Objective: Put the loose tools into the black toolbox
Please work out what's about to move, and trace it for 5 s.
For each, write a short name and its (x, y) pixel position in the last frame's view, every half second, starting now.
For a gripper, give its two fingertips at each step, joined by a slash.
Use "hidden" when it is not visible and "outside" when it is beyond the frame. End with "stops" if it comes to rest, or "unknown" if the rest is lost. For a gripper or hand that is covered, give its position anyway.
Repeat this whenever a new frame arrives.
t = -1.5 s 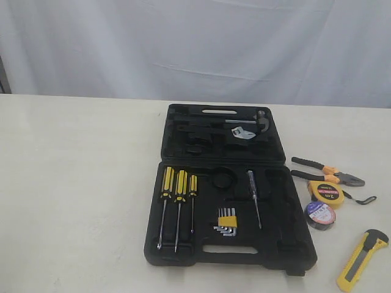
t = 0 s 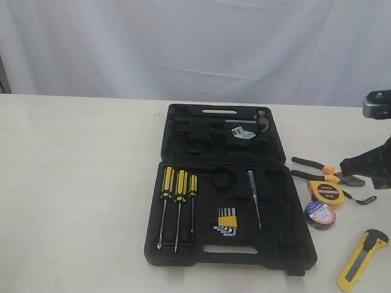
yellow utility knife: (362, 259) (362, 259) (363, 260) (363, 266) (361, 266) (361, 266) (361, 267) (320, 132) (200, 101) (214, 107) (241, 130)
robot's right gripper: (381, 181)/(381, 181) (369, 215)/(369, 215) (373, 236)/(373, 236) outside (381, 247)/(385, 247) (343, 253)/(378, 253) (349, 255)/(367, 255) (311, 121)/(329, 123) (195, 95)/(210, 95) (201, 104)/(216, 103) (273, 139)/(288, 135)

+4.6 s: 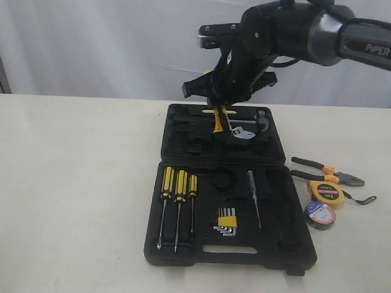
yellow utility knife: (217, 109) (247, 136) (276, 163) (296, 180) (310, 190) hidden hidden hidden hidden (280, 206) (280, 206)
robot's right gripper: (210, 104)/(225, 101) (282, 166)/(298, 163) (279, 172)/(293, 166) (299, 180)/(298, 163) (326, 172)/(310, 160) (302, 190)/(284, 186) (291, 195)/(274, 194) (289, 199)/(268, 195) (300, 179)/(271, 165) (313, 73)/(335, 45) (341, 149)/(371, 152)

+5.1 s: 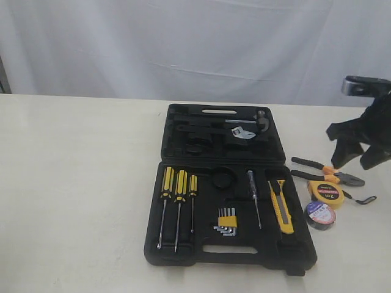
electrical tape roll: (320, 215) (320, 215) (318, 214) (318, 214) (327, 214) (331, 219) (335, 217) (330, 218) (330, 221) (330, 206) (279, 157)
robot's right gripper: (333, 163)/(362, 164) (305, 200)/(332, 198) (311, 213)/(339, 211) (305, 215)/(332, 214) (328, 194)/(350, 192) (320, 196)/(353, 195) (320, 225)/(351, 224) (315, 216)/(346, 216) (311, 223)/(350, 223) (316, 216)/(346, 215) (261, 137)/(287, 134)

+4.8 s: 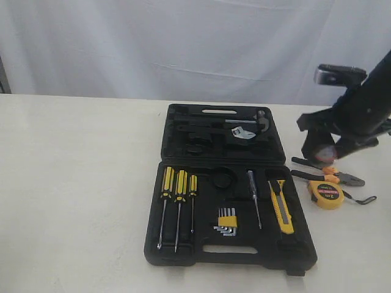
electrical tape roll: (323, 154) (229, 159) (225, 174) (225, 178) stops
robot's right gripper: (305, 155)/(335, 156) (212, 155)/(235, 148) (216, 182)/(238, 173) (211, 187)/(238, 177) (224, 152)/(228, 151) (222, 178)/(222, 178) (220, 153)/(220, 153) (225, 142)/(225, 142) (328, 108)/(328, 108) (349, 161)/(349, 161) (335, 144)/(343, 143)

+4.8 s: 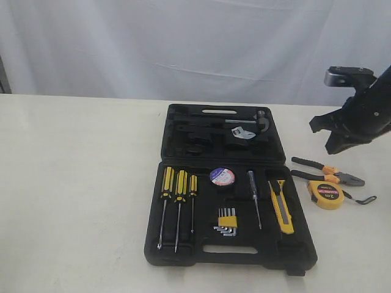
yellow tape measure: (326, 194) (326, 194) (326, 194) (326, 194) (326, 194) (325, 194) (324, 193) (325, 193) (320, 194) (299, 145) (259, 128)
robot's right gripper: (331, 147)/(331, 147) (323, 165)/(350, 164) (318, 190)/(345, 190) (310, 175)/(336, 177) (311, 177)/(344, 177) (317, 180)/(353, 181) (316, 185)/(346, 187) (308, 195)/(341, 198) (304, 195)/(334, 197) (284, 144)/(312, 149) (246, 127)/(273, 130)

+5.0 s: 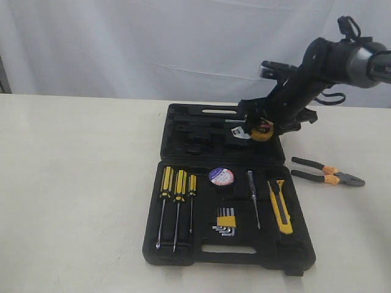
yellow utility knife: (279, 206) (280, 207) (285, 212) stops
yellow tape measure: (259, 128) (264, 146) (273, 149) (273, 149) (270, 150) stops
robot's right gripper: (246, 127)/(273, 130) (252, 151)/(279, 153) (258, 152)/(286, 152) (258, 153)/(286, 152) (258, 153)/(286, 152) (256, 154)/(290, 152) (271, 139)/(273, 139) (262, 144)/(262, 144) (266, 143)/(266, 143) (275, 121)/(275, 121) (337, 115)/(341, 115)

